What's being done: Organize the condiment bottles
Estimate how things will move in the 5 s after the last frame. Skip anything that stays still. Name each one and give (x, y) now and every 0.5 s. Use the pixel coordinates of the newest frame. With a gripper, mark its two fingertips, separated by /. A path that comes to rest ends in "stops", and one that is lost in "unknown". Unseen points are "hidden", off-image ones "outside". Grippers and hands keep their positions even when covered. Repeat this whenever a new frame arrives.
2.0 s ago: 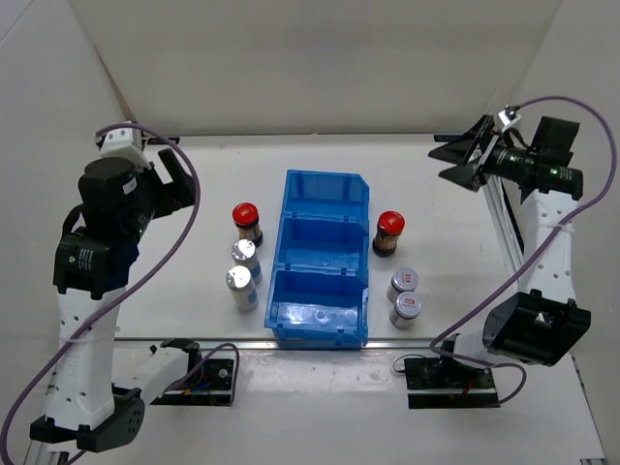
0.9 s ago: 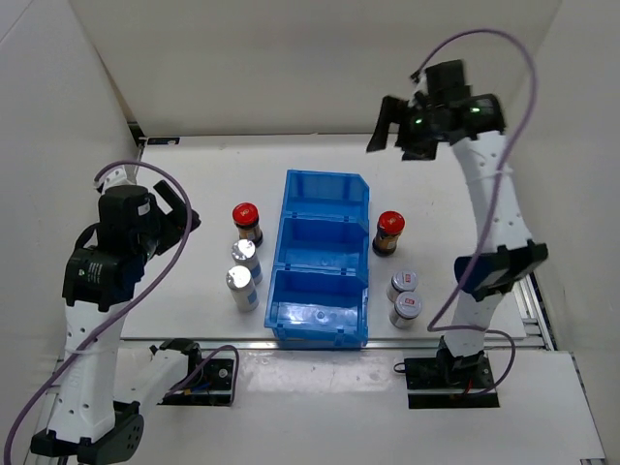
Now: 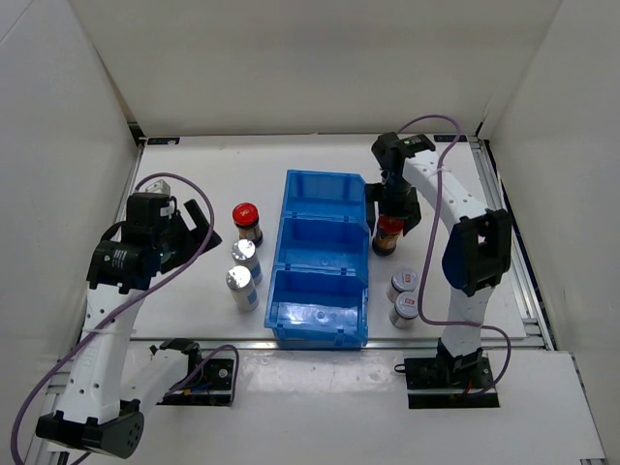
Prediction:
red-lidded sauce jar: (387, 233) (389, 233) (389, 232) (375, 185) (354, 173) (349, 190) stops
robot's left gripper: (187, 255)/(219, 239) (188, 255)/(219, 239) (188, 258)/(219, 241) (187, 259)/(219, 242) (186, 259)/(218, 244) (184, 258)/(217, 244) (185, 246)/(218, 232) (214, 191)/(247, 190) (232, 195)/(263, 197) (232, 218)/(262, 217) (235, 215)/(260, 216)
robot's right gripper: (374, 233)/(403, 234) (380, 225)/(405, 225) (381, 224)/(405, 224) (371, 144)/(395, 146) (340, 165)/(364, 165) (342, 178)/(365, 176) (335, 187)/(365, 184) (352, 138)/(389, 139) (376, 169)/(411, 174) (390, 183)/(426, 188) (392, 183)/(429, 188)

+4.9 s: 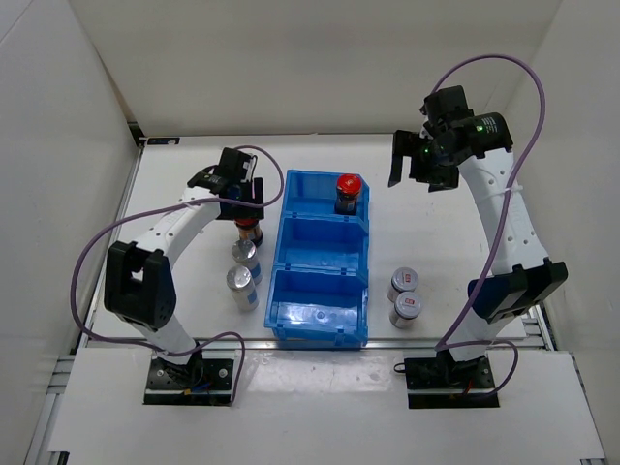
red-lidded sauce jar: (249, 226) (246, 186) (282, 190) (309, 194) stops
short white-lidded jar: (402, 285) (402, 285) (402, 285) (402, 285) (402, 285) (402, 285) (404, 284) (404, 266) (360, 242) (351, 246) (350, 247)
robot's left gripper: (234, 218)/(260, 217) (234, 175)/(261, 176) (301, 156)/(326, 163) (298, 182)/(321, 187) (280, 166)/(311, 173) (212, 211)/(248, 210) (200, 248)/(235, 242) (204, 249)/(238, 246) (207, 250)/(241, 247) (208, 249)/(242, 247) (203, 245)/(238, 241)
robot's right gripper: (392, 183)/(429, 188) (391, 184)/(427, 188) (389, 183)/(426, 187) (391, 184)/(427, 189) (390, 205)/(426, 209) (389, 274)/(425, 280) (393, 279)/(426, 282) (395, 269)/(419, 268) (347, 234)/(371, 230) (334, 246)/(365, 239) (377, 247)/(414, 247)

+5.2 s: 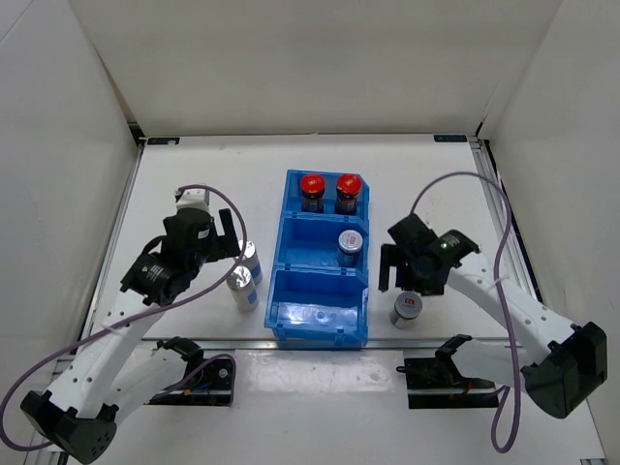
short white-lidded jar: (406, 310) (406, 310) (394, 245) (332, 218) (316, 242) (314, 242) (314, 242) (314, 242) hidden (314, 242) (314, 242)
tall silver-capped shaker: (247, 262) (247, 262) (247, 262) (247, 262) (247, 262) (247, 262) (247, 262) (261, 222) (328, 264) hidden hidden
robot's left gripper: (200, 241)/(235, 237) (201, 242)/(236, 238) (201, 242)/(236, 238) (199, 242)/(234, 238) (202, 243)/(236, 240) (225, 243)/(257, 246) (227, 253)/(256, 254) (236, 211)/(260, 212) (313, 251)/(335, 264) (338, 271)/(359, 286) (320, 286)/(340, 301)
robot's right gripper: (385, 288)/(421, 292) (386, 301)/(418, 309) (390, 254)/(415, 259) (308, 221)/(332, 216) (301, 244)/(327, 236) (332, 197)/(371, 192) (408, 264)/(448, 263) (429, 267)/(470, 269) (459, 266)/(502, 271) (461, 267)/(504, 272) (463, 270)/(507, 274)

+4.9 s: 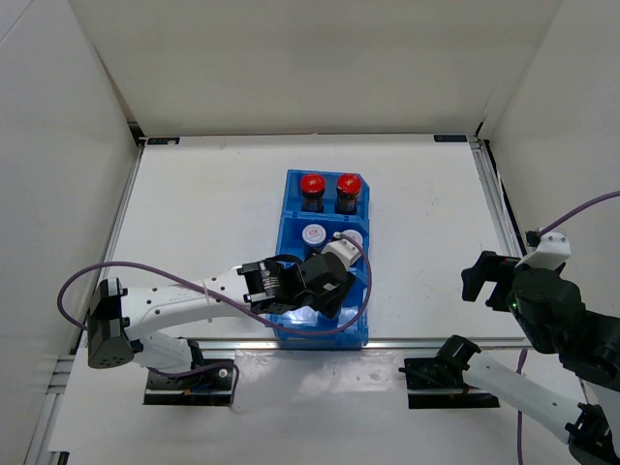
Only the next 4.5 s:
tall silver-capped shaker: hidden (242, 289) hidden hidden (249, 278) (265, 274) (288, 291) (298, 300) stops
robot's left gripper: (320, 285)/(340, 301) (324, 283)/(351, 303) (259, 259)/(296, 268) (222, 282)/(257, 282) (231, 274)/(254, 273) (247, 252)/(272, 254) (285, 266)/(309, 273) (287, 280)/(311, 288) (278, 245)/(314, 254) (169, 232)/(207, 225)
robot's right gripper: (465, 270)/(508, 275) (457, 269)/(501, 272) (450, 269)/(494, 269) (446, 270)/(490, 269) (446, 270)/(490, 269) (446, 270)/(490, 269) (446, 270)/(490, 269) (446, 270)/(490, 269) (436, 272)/(479, 267) (434, 272)/(476, 266)

